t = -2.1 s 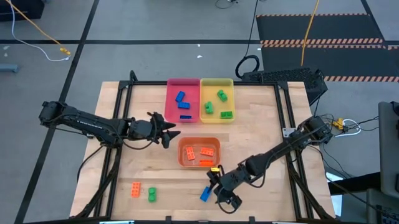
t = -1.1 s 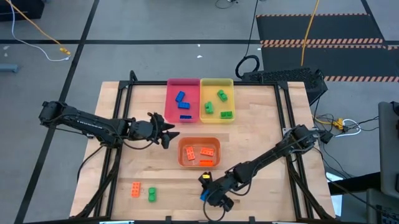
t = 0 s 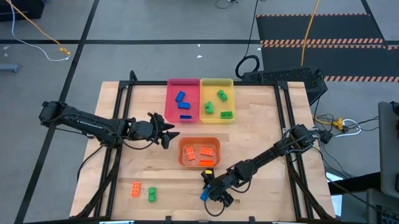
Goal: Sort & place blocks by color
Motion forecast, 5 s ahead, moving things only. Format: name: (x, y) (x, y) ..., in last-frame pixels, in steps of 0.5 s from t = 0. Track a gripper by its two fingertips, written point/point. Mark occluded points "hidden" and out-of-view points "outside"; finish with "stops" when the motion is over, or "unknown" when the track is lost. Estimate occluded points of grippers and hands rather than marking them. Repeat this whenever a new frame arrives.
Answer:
blue block: (206, 194) (206, 195) (206, 196) (199, 178) (193, 134) (190, 104) (187, 99) (189, 104) (190, 108) stops
robot's left gripper: (175, 126)/(179, 133) (175, 126)/(179, 133) (175, 126)/(179, 133) (175, 125)/(180, 131) (176, 125)/(180, 133) (176, 125)/(181, 132) (176, 123)/(180, 131) (176, 123)/(180, 131) (176, 123)/(180, 131) (176, 126)/(180, 133) (180, 132)/(182, 141)
robot's right gripper: (209, 198)/(203, 189) (208, 197)/(204, 190) (208, 197)/(205, 193) (201, 179)/(199, 174) (192, 133)/(192, 127) (191, 103)/(192, 98) (188, 99)/(189, 95) (188, 100)/(191, 94) (189, 99)/(193, 90) (189, 124)/(191, 113) (201, 149)/(201, 138)

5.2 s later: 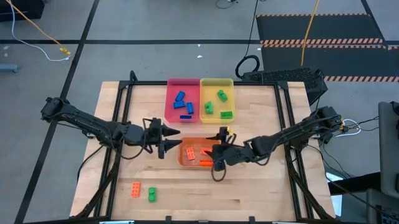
orange block: (135, 189) (135, 189) (135, 189) (135, 189) (134, 189) (134, 189) (136, 189) (140, 186) (151, 171) (163, 157) (174, 148)
robot's left gripper: (181, 132)/(182, 141) (156, 142)/(164, 148) (132, 169)/(142, 176) (128, 185)/(139, 190) (127, 195)/(138, 199) (130, 194)/(140, 197) (131, 188)/(141, 192) (132, 186)/(142, 189) (136, 188)/(141, 190) (151, 178)/(155, 180) (179, 142)/(183, 145)
robot's right gripper: (204, 150)/(206, 138) (218, 145)/(220, 133) (226, 152)/(228, 139) (231, 158)/(232, 144) (231, 157)/(233, 143) (231, 157)/(233, 143) (231, 157)/(233, 143) (231, 157)/(233, 143) (231, 151)/(235, 138) (234, 145)/(239, 133) (243, 145)/(249, 132)

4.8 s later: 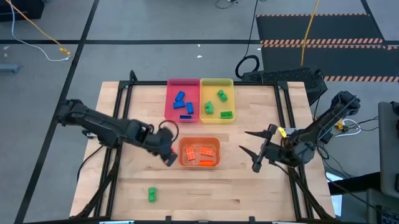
orange block: (170, 148) (180, 148) (189, 148) (194, 151) stops
green block: (152, 195) (152, 195) (152, 195) (152, 195) (152, 195) (152, 195) (152, 195) (152, 195) (151, 195) (149, 193) (160, 179)
robot's left gripper: (168, 152)/(172, 155) (191, 141)/(195, 144) (194, 139)/(200, 146) (177, 151)/(182, 159) (154, 178)/(161, 184) (147, 188)/(157, 192) (144, 191)/(159, 196) (146, 193)/(161, 196) (141, 191)/(156, 195) (144, 189)/(150, 192) (157, 182)/(161, 185)

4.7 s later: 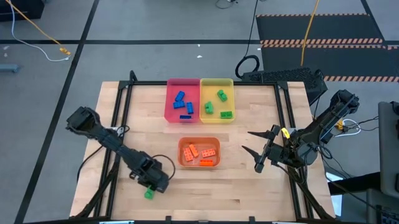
green block: (150, 192) (167, 171) (192, 130) (208, 98) (211, 92) (212, 95) stops
robot's left gripper: (149, 188)/(154, 190) (163, 174)/(166, 177) (195, 124)/(197, 128) (209, 91)/(212, 95) (208, 85)/(213, 89) (207, 85)/(214, 91) (202, 103)/(205, 111) (184, 117)/(185, 121) (176, 117)/(176, 117) (167, 119)/(167, 119) (161, 128)/(161, 128)
robot's right gripper: (244, 145)/(249, 132) (244, 144)/(249, 131) (243, 142)/(249, 129) (237, 139)/(243, 127) (234, 136)/(239, 124) (233, 137)/(237, 125) (235, 131)/(241, 120) (232, 131)/(237, 121) (227, 119)/(227, 116) (235, 123)/(235, 123) (246, 130)/(246, 130)

